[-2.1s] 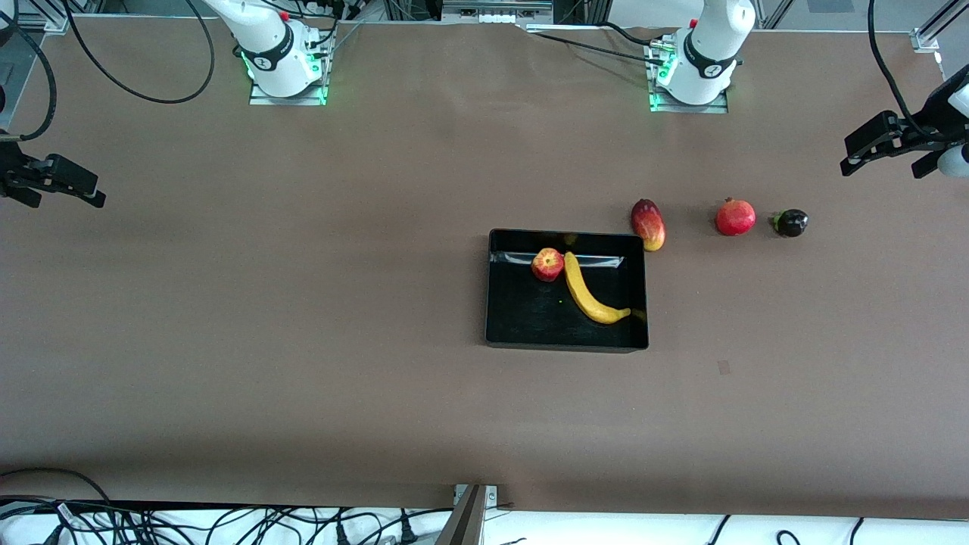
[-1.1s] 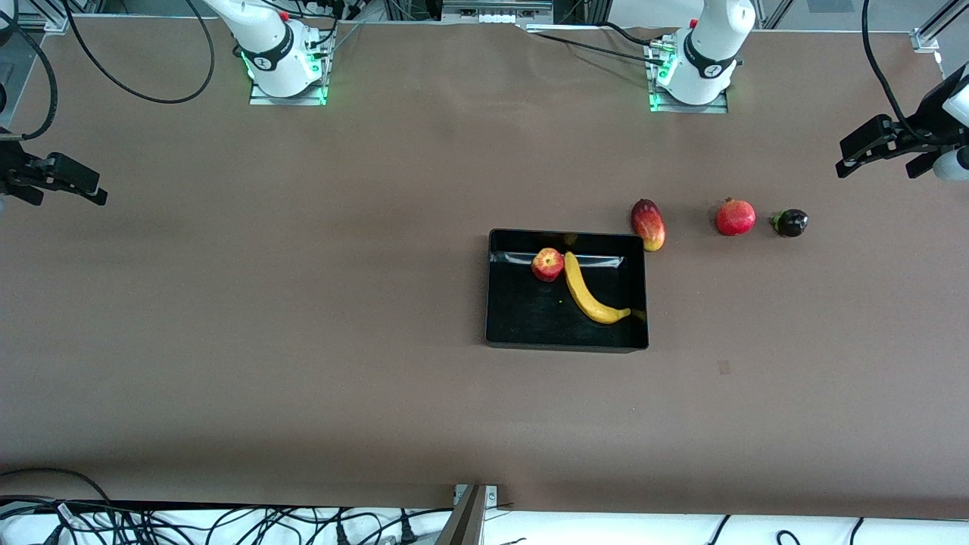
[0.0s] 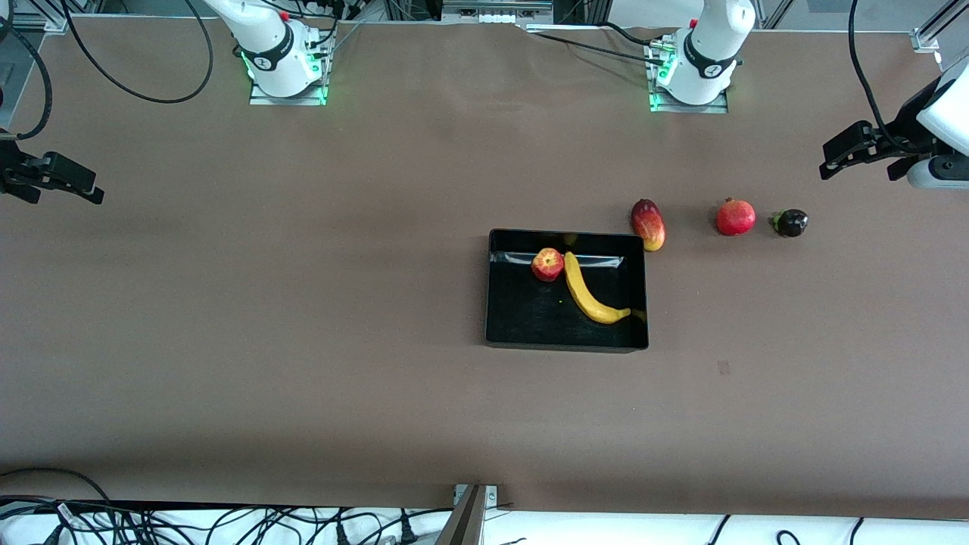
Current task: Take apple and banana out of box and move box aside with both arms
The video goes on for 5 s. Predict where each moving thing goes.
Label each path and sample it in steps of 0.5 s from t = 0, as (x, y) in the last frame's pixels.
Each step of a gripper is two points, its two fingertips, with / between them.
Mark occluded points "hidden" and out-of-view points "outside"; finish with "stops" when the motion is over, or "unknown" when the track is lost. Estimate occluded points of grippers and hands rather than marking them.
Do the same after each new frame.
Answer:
red-yellow apple: (548, 265) (548, 265) (548, 265) (548, 265) (548, 265) (548, 265) hidden hidden hidden hidden (724, 294)
robot's left gripper: (823, 175)/(885, 176) (809, 178)/(870, 176) (738, 215)/(792, 206) (629, 271)/(673, 253) (571, 273)/(612, 260) (537, 267)/(575, 254) (528, 266)/(565, 254) (527, 266)/(562, 253) (528, 265)/(551, 255) (548, 266)/(573, 253) (656, 276)/(684, 266)

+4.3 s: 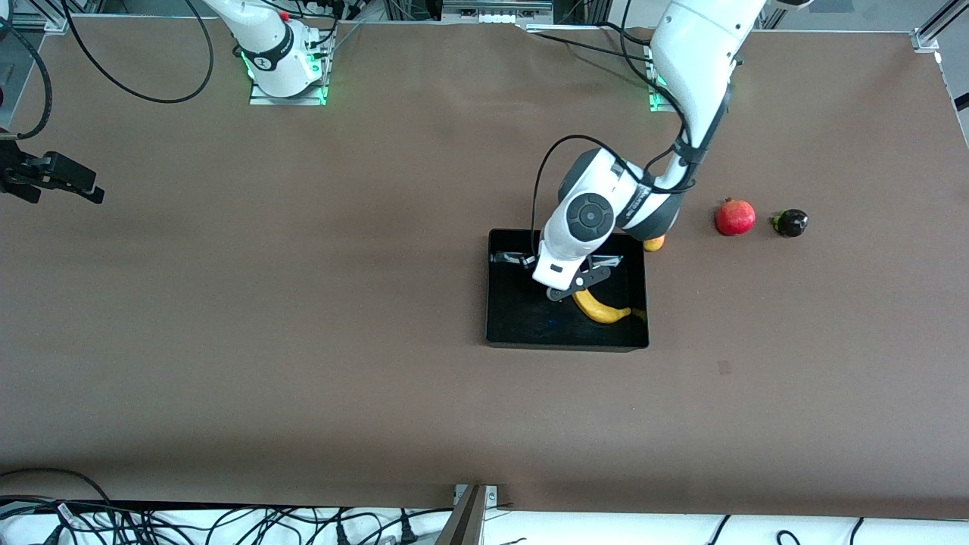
red-yellow apple: hidden hidden (737, 301) (763, 337) (757, 358) (758, 366) stops
robot's left gripper: (531, 264)/(555, 253) (612, 268)/(639, 255) (721, 290)/(750, 284) (747, 334)/(774, 330) (735, 354)/(761, 350) (737, 359)/(765, 355) (739, 355)/(779, 349) (642, 330)/(683, 315) (597, 314)/(634, 296) (579, 313)/(615, 296) (567, 300)/(602, 284)

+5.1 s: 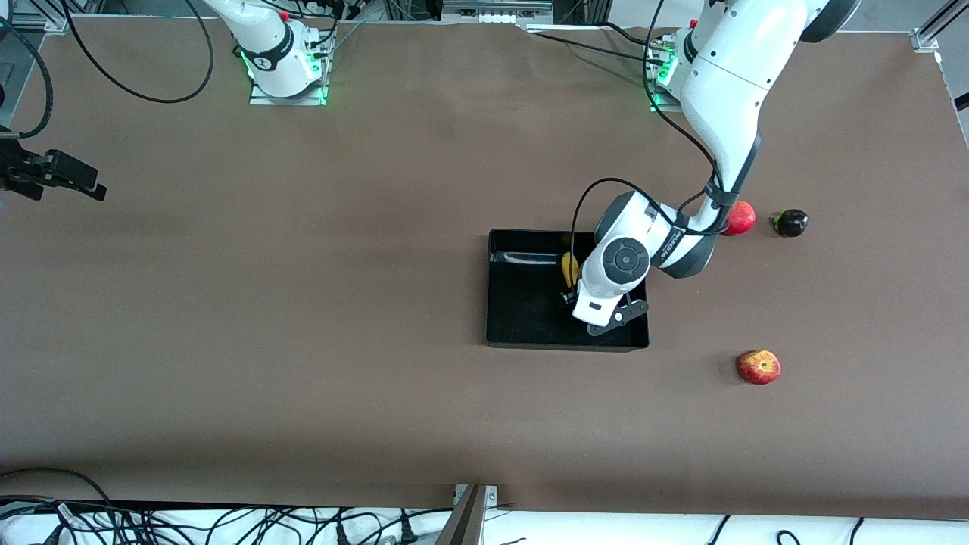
yellow banana: (591, 294) (591, 294) (591, 292) (645, 291) (756, 294) (823, 317) (816, 354) (815, 377) stops
black box: (566, 289) (566, 289) (569, 288) (569, 288) (569, 288) (569, 288) (569, 288) (569, 288) (559, 290) (517, 300) (474, 311)
robot's left gripper: (566, 299)/(600, 283) (570, 298)/(591, 287) (572, 296)/(584, 289) (590, 281)/(604, 274) (709, 276)/(726, 272) (796, 316)/(813, 315) (792, 352)/(808, 351) (791, 374)/(806, 373) (794, 377)/(815, 376) (799, 356)/(841, 353) (810, 305)/(863, 301)
robot's right gripper: (43, 194)/(101, 195) (43, 194)/(101, 195) (43, 194)/(101, 195) (43, 194)/(101, 195) (56, 199)/(112, 199) (141, 220)/(195, 219) (306, 269)/(355, 269) (430, 279)/(475, 282) (470, 275)/(506, 275) (485, 278)/(489, 278) (441, 291)/(443, 292)

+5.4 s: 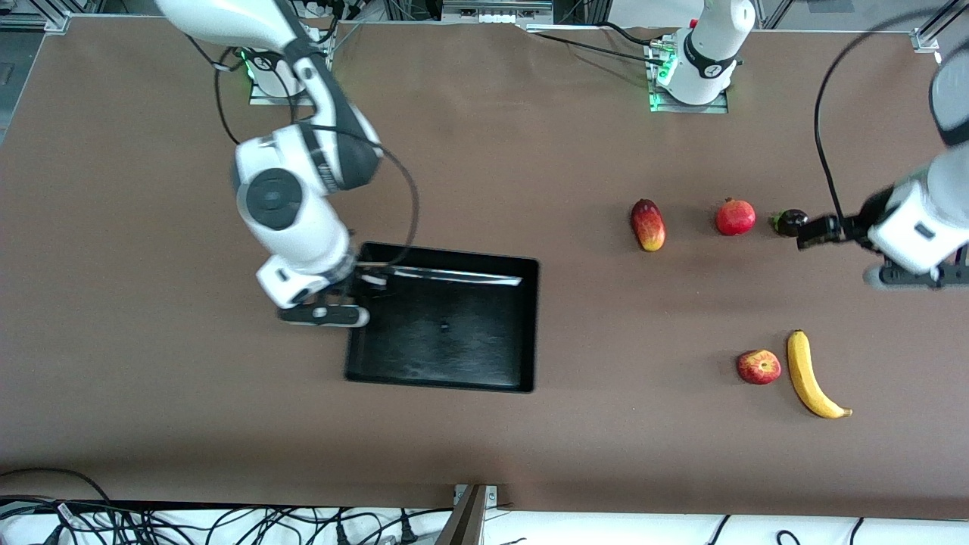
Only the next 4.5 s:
black box: (444, 318) (320, 301) (274, 285) (275, 278) stops
robot's left gripper: (799, 241)/(857, 239) (802, 147)/(862, 148) (807, 145)/(868, 147) (830, 128)/(895, 129) (842, 116)/(908, 116) stops
robot's right gripper: (356, 298)/(358, 298) (228, 287)/(230, 287) (198, 271)/(200, 271) (205, 258)/(207, 258) (197, 252)/(219, 253) (123, 240)/(171, 241) (39, 218)/(102, 220) (14, 204)/(77, 208) (36, 190)/(98, 193) (34, 190)/(96, 194)

